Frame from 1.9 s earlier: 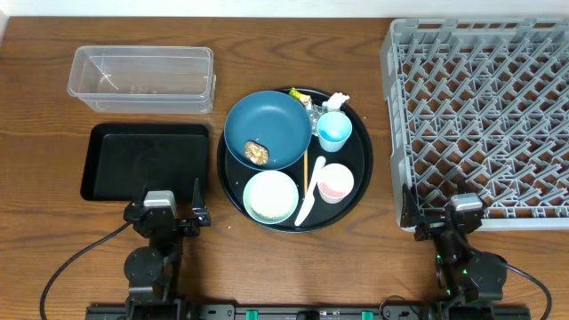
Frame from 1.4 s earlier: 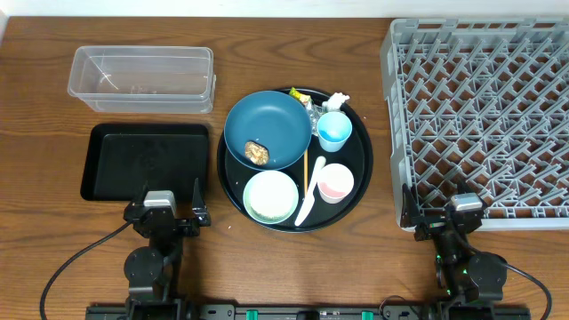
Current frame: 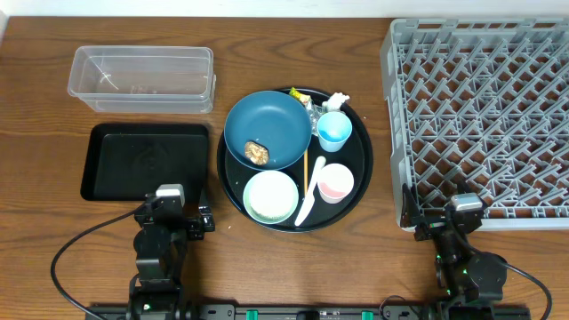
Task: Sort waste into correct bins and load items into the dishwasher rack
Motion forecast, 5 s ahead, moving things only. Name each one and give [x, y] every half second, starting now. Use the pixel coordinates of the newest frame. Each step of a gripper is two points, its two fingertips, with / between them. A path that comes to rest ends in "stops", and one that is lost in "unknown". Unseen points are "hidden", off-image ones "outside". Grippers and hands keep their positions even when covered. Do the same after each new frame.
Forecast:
left gripper: [153, 190]/[203, 188] [144, 185]/[198, 183] [136, 180]/[194, 178] [127, 175]/[189, 172] [151, 210]/[208, 224] [170, 226]/[221, 239] [157, 229]/[211, 225] [164, 212]/[214, 209] [185, 213]/[235, 219] [206, 201]/[254, 206] [241, 198]/[285, 212]

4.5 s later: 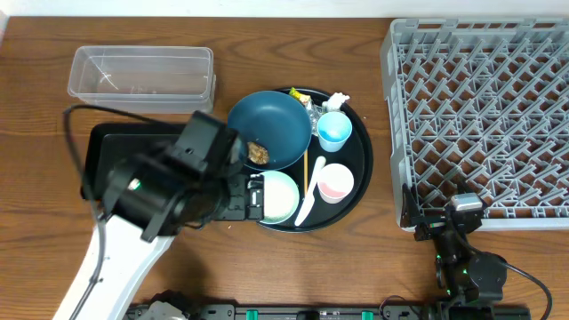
left gripper: [206, 201]/[254, 206] [241, 198]/[285, 212] [261, 202]/[303, 219] [267, 202]/[307, 218] [269, 202]/[308, 216] [266, 202]/[303, 216] [267, 204]/[300, 220] [271, 206]/[300, 220] [280, 210]/[297, 219] [286, 212]/[293, 216] [286, 212]/[292, 216]

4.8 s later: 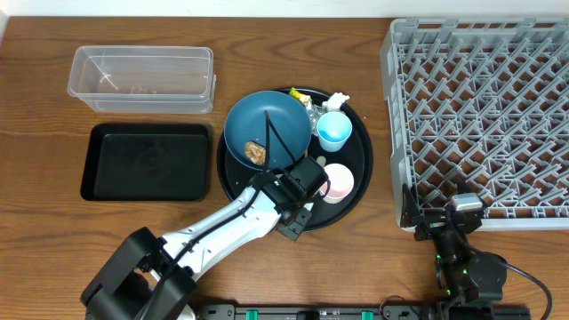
mint green bowl: hidden hidden [268, 199] [258, 193] [228, 165] [184, 138] [160, 128] [150, 130] [152, 134] [148, 136] [147, 135]
white rice: hidden hidden hidden [252, 190] [228, 166] hidden hidden [151, 141] [151, 151] [146, 166] [142, 173]
left gripper: [286, 212]/[293, 216] [284, 212]/[291, 217] [283, 213]/[289, 217] [274, 207]/[280, 212] [244, 178]/[250, 182] [198, 151]/[204, 154] [171, 134]/[176, 137] [157, 123]/[162, 126] [152, 124]/[156, 127] [143, 126]/[147, 129] [138, 126]/[143, 129]

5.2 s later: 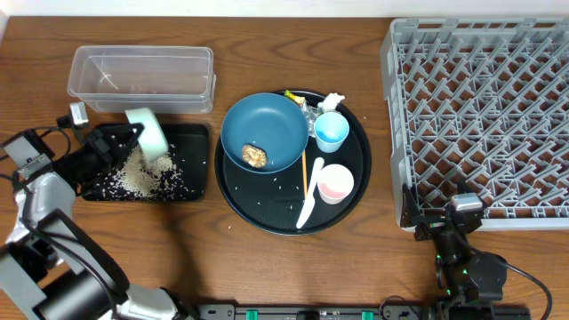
mint green bowl: [148, 134] [154, 138] [157, 138] [158, 137] [160, 136] [158, 138] [157, 138] [157, 138] [163, 134] [165, 126] [157, 123]
left gripper: [138, 125]/[142, 128] [142, 128]/[147, 131] [144, 128]/[148, 131] [145, 127]/[150, 130] [146, 126]/[151, 129] [145, 128]/[150, 130] [145, 128]/[149, 130] [144, 126]/[149, 129] [150, 124]/[155, 127] [153, 116]/[158, 119] [150, 114]/[155, 117]

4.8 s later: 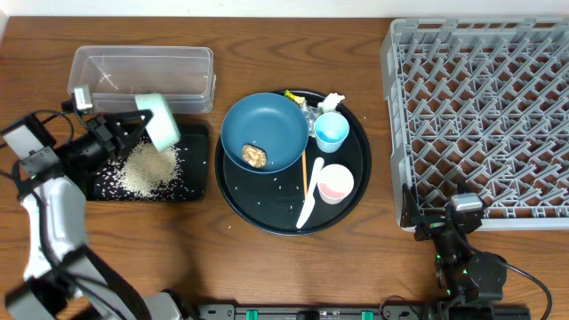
mint green bowl: [158, 122] [156, 125] [175, 142] [207, 168] [239, 195] [252, 190] [261, 196] [273, 201] stops
left gripper: [148, 112]/[152, 116] [154, 116]/[158, 119] [179, 134]/[184, 137] [217, 161]/[222, 164] [254, 188]/[260, 191] [269, 184]/[275, 187] [278, 188]/[284, 191] [278, 188]/[295, 193] [222, 181]/[257, 188] [168, 188]/[204, 176] [157, 190]/[192, 173]
right gripper: [405, 185]/[460, 180] [405, 185]/[460, 180] [405, 185]/[460, 180] [405, 185]/[460, 180] [405, 185]/[460, 180] [405, 185]/[460, 180] [405, 185]/[460, 180] [405, 185]/[460, 180] [405, 185]/[460, 180] [405, 185]/[460, 180] [380, 204]/[423, 186]

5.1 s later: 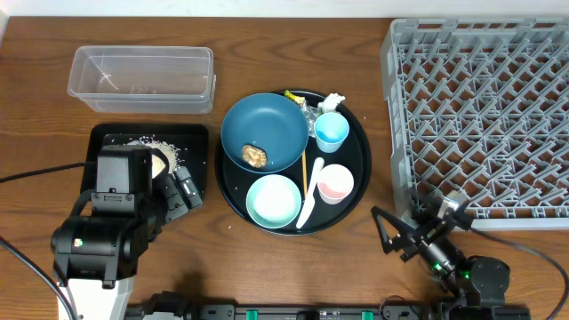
mint green bowl: [273, 201] [273, 201] [273, 201] [273, 201] [273, 201] [273, 201] [273, 201] [274, 201] [282, 199] [297, 194] [279, 156]
dark blue plate: [264, 132] [264, 132] [264, 132] [264, 132] [264, 132] [264, 132] [264, 132] [264, 132] [264, 132] [262, 134] [275, 121]
yellow and silver wrapper: [304, 108] [304, 108] [304, 108] [304, 108] [304, 108] [304, 108] [304, 108] [304, 108] [304, 108] [298, 107] [309, 94]
right gripper: [373, 209]/[413, 188] [375, 239]/[396, 200] [376, 202]/[405, 169] [316, 188]/[347, 160] [254, 209]/[276, 182] [250, 217]/[271, 195] [250, 219]/[269, 202] [254, 217]/[266, 206] [260, 212]/[265, 207] [275, 205]/[280, 201] [271, 157]/[275, 153]

